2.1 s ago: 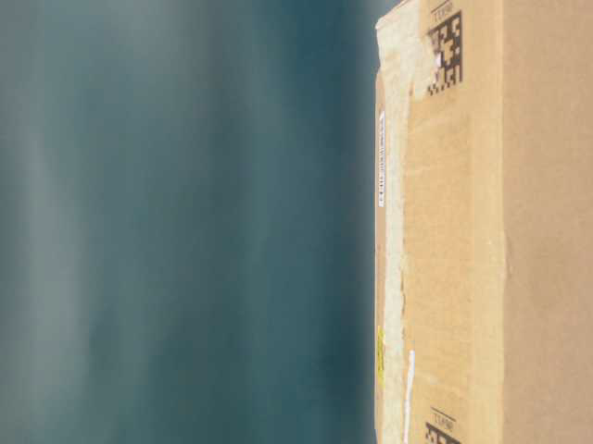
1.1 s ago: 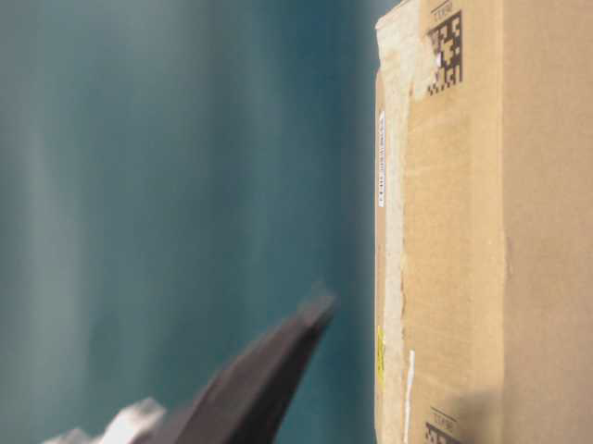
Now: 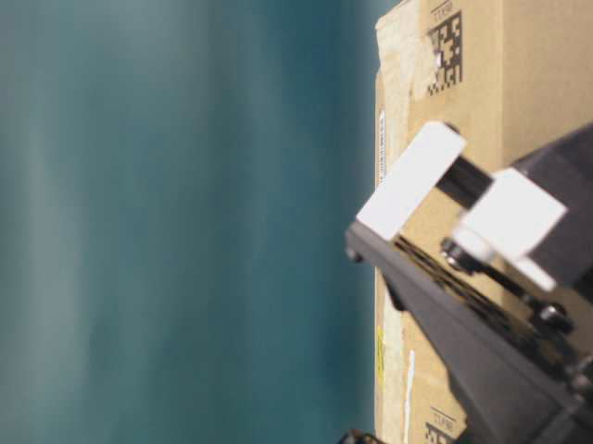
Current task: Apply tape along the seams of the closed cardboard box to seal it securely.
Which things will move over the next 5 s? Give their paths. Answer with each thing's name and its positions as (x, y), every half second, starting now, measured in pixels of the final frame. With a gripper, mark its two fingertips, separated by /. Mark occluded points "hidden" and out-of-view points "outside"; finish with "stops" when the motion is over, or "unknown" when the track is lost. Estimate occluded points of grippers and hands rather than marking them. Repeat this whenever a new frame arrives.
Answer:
strip of tan tape: hidden hidden hidden hidden (239, 105) (293, 175) (364, 229) (385, 251) (388, 256) stops
left gripper: outside outside (589, 9)/(591, 28) (393, 69)/(401, 81) (196, 129)/(209, 134) (217, 193)/(229, 197) (292, 244)/(301, 250) (335, 279)/(343, 287) (348, 290)/(354, 299) stops
right gripper: outside outside outside outside outside outside outside outside outside (184, 76)/(195, 74) (278, 180)/(290, 177)

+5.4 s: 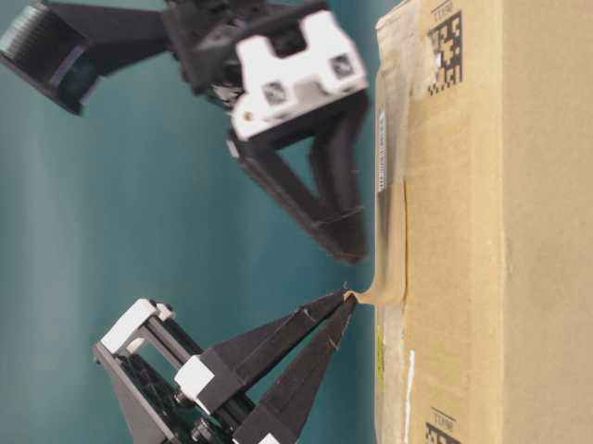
strip of tan tape: (389, 252) (395, 250) (400, 252) (404, 257) (407, 262) (409, 264) (405, 263) (400, 263) (400, 264) (419, 268) (422, 266)
left gripper: (347, 290)/(354, 297) (354, 292)/(361, 297) (358, 288)/(373, 305) (359, 279)/(391, 321) (362, 277)/(407, 340) (368, 298)/(405, 357) (354, 287)/(381, 327) (340, 276)/(358, 297) (345, 269)/(355, 274) (411, 283)/(424, 291) (415, 311)/(427, 317)
right gripper: (350, 261)/(362, 257) (381, 267)/(393, 263) (400, 271)/(411, 266) (402, 270)/(413, 265) (405, 269)/(416, 263) (403, 267)/(414, 262) (377, 268)/(387, 264) (351, 268)/(361, 266) (342, 270)/(352, 269) (399, 271)/(409, 266) (412, 238)/(422, 233)

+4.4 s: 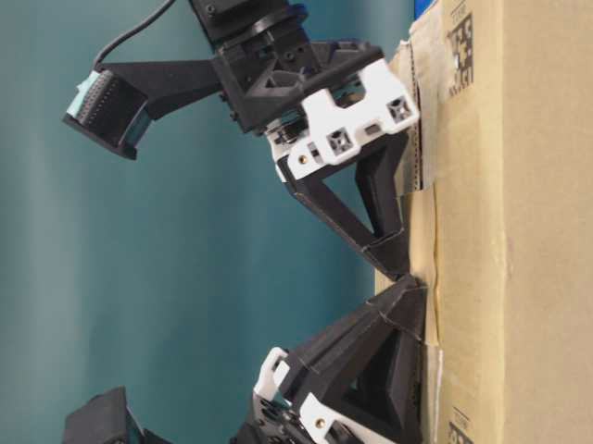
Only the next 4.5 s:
strip of tan tape: (419, 268) (422, 266) (423, 267) (424, 267) (424, 267) (418, 266) (412, 265) (407, 265) stops
left gripper: (410, 276)/(423, 285) (413, 313)/(425, 319) (420, 303)/(433, 310) (426, 294)/(441, 301) (432, 287)/(447, 294) outside outside outside outside outside
right gripper: (396, 279)/(406, 274) (411, 236)/(422, 231) (415, 247)/(425, 242) (419, 259)/(429, 254) (422, 268)/(432, 263) outside outside outside outside outside

